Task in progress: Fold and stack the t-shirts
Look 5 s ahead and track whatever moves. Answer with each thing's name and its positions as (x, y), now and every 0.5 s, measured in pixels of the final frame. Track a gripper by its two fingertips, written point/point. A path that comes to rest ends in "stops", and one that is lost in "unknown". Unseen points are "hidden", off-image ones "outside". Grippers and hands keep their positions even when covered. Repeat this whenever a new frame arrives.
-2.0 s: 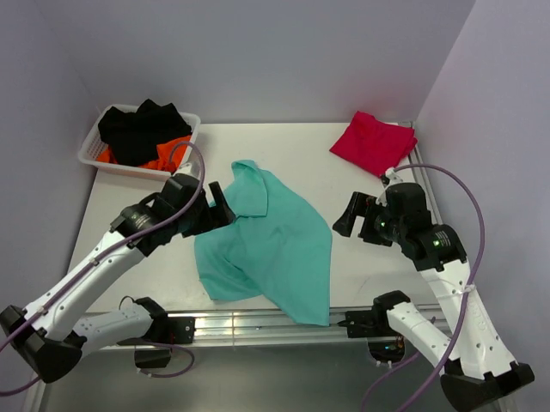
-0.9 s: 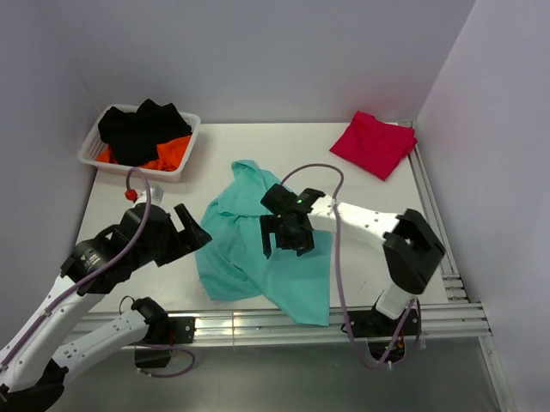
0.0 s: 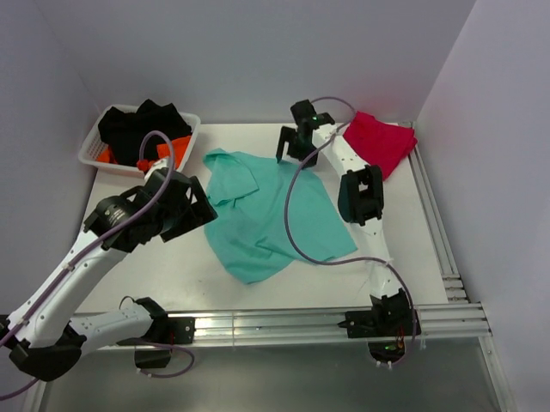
teal t-shirt: (271, 215) (271, 215) (271, 215) (271, 215) (271, 215) (271, 215) (271, 215) (272, 214) (290, 206) (308, 223) (308, 223)
robot's left gripper: (187, 227)/(215, 213) (193, 221)/(222, 209) (189, 226)/(217, 215) (164, 246)/(190, 233) (152, 251)/(177, 237) (150, 249)/(175, 233) (153, 246)/(179, 228) (156, 240)/(183, 223) (196, 209)/(226, 199) (250, 168)/(276, 162) (258, 206)/(282, 202)
robot's right gripper: (280, 162)/(302, 168) (289, 170)/(315, 176) (231, 263)/(260, 259) (219, 288)/(248, 281) (219, 282)/(246, 274) (221, 272)/(248, 263) (230, 276)/(254, 267) (251, 271)/(251, 271) (316, 250)/(316, 250) (341, 286)/(341, 286) (338, 286)/(338, 286)

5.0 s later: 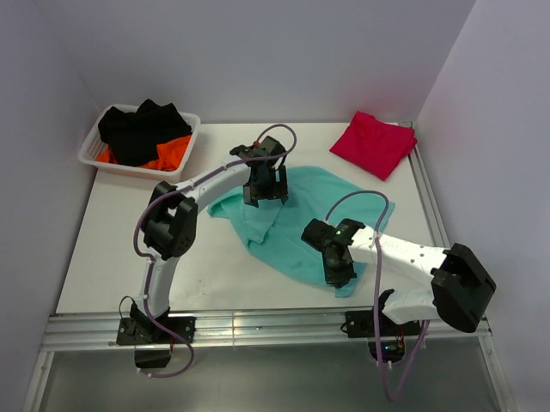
teal t-shirt: (308, 223) (308, 223) (308, 223) (307, 223) (302, 222) (300, 222) (262, 202) (265, 242) (258, 265) stops
robot's left gripper: (258, 206)/(283, 202) (262, 202)/(284, 197) (267, 205)/(281, 202) (271, 205)/(274, 205) (264, 199)/(265, 198) (249, 185)/(249, 185) (177, 152)/(177, 152) (99, 161)/(99, 161) (213, 142)/(213, 142) (210, 135)/(235, 122) (203, 185)/(213, 180)
robot's right gripper: (338, 286)/(338, 286) (338, 286)/(338, 286) (338, 286)/(338, 286) (337, 287)/(337, 287) (332, 283)/(332, 283) (332, 276)/(332, 276) (342, 215)/(342, 215) (411, 210)/(411, 210) (333, 207)/(333, 207) (326, 164)/(353, 169) (330, 207)/(330, 207)

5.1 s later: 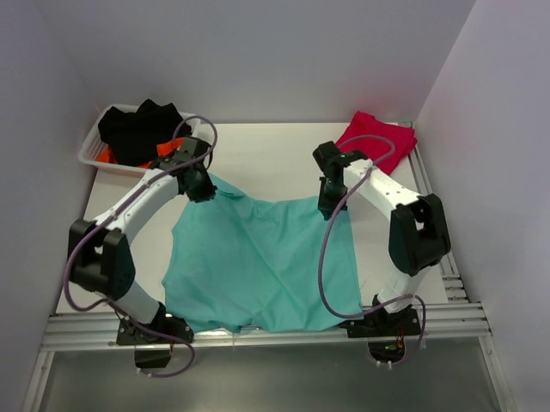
teal t-shirt: (260, 262) (263, 257) (268, 249) (262, 224) (262, 223) (262, 223) (272, 220) (290, 214) (287, 214) (278, 216) (277, 218)
robot's left gripper: (210, 198)/(212, 197) (227, 190)/(227, 190) (234, 187)/(234, 187) (244, 138)/(253, 125) (223, 105)/(239, 91) (201, 206)/(216, 198) (190, 205)/(206, 197) (198, 219)/(213, 211) (227, 211)/(240, 207) (214, 234)/(225, 228) (188, 239)/(199, 232)
robot's right gripper: (327, 218)/(327, 218) (319, 216)/(319, 216) (332, 205)/(332, 205) (333, 204)/(333, 204) (337, 199)/(337, 199) (318, 208)/(318, 208) (333, 216)/(333, 216) (339, 199)/(353, 208) (327, 209)/(327, 209) (322, 212)/(322, 212) (323, 219)/(323, 219)

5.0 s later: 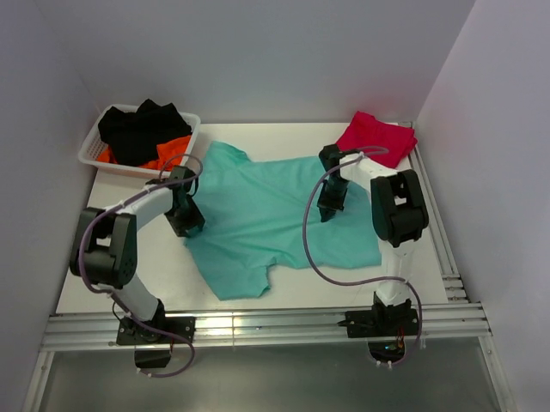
robot's left gripper: (189, 236)/(200, 229) (189, 202)/(202, 195) (190, 258)/(205, 247) (198, 288)/(210, 277) (216, 291)/(225, 284) (219, 279)/(219, 279) (222, 252)/(249, 237) (215, 259)/(239, 246) (225, 236)/(243, 226) (231, 237)/(246, 228) (243, 227)/(243, 227)
robot's right gripper: (324, 221)/(324, 221) (322, 200)/(341, 207) (337, 210)/(358, 217) (349, 240)/(369, 248) (354, 260)/(374, 269) (345, 274)/(364, 283) (343, 268)/(361, 277) stops

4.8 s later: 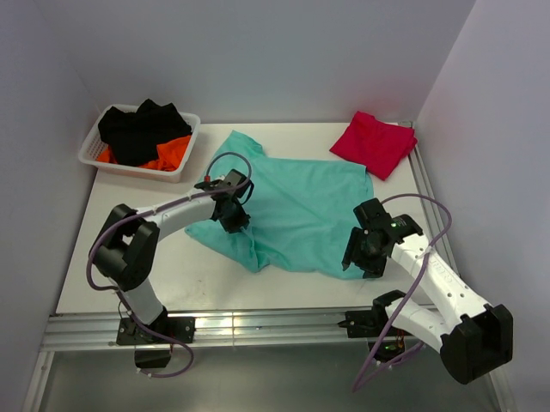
teal t-shirt: (281, 209) (281, 209) (280, 211) (271, 218) (267, 223) (268, 223) (268, 223) (270, 222) (273, 212) (266, 206) (266, 206)
robot's left gripper: (241, 230)/(244, 227) (234, 225)/(234, 225) (208, 258)/(208, 258) (194, 271)/(194, 271) (189, 279)/(189, 279) (201, 266)/(201, 266) (204, 260)/(204, 260) (204, 253)/(204, 253) (205, 213)/(205, 213) (196, 181)/(217, 164) (178, 210)/(201, 190)
robot's right gripper: (345, 268)/(363, 276) (350, 263)/(368, 273) (347, 270)/(363, 283) (354, 275)/(366, 289) (352, 272)/(363, 286) (347, 283)/(361, 294) (350, 285)/(357, 290) (353, 287)/(353, 287) (352, 250)/(352, 250) (343, 201)/(363, 218) (351, 215)/(372, 234)

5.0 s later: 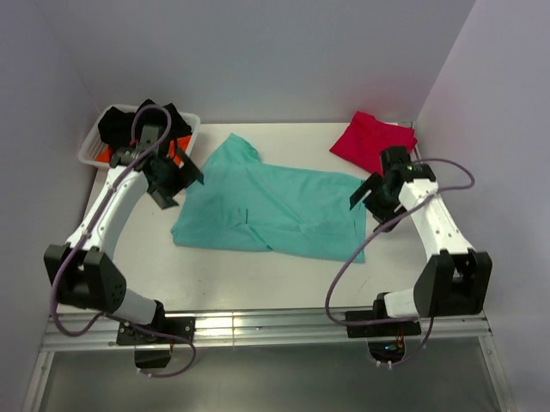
robot's left gripper: (179, 203)/(202, 183) (182, 250)/(203, 233) (182, 250)/(200, 235) (187, 243)/(187, 243) (190, 239)/(190, 239) (179, 242)/(202, 221) (178, 217)/(197, 204) (187, 222)/(189, 221) (177, 244)/(183, 239) (183, 129)/(201, 116) (224, 148)/(233, 138)
robot's right gripper: (352, 210)/(373, 229) (333, 254)/(356, 269) (335, 247)/(353, 258) (346, 248)/(346, 248) (358, 247)/(358, 247) (362, 241)/(376, 251) (356, 222)/(356, 222) (351, 223)/(351, 223) (347, 216)/(350, 218) (344, 184)/(358, 193) (348, 186)/(361, 194)

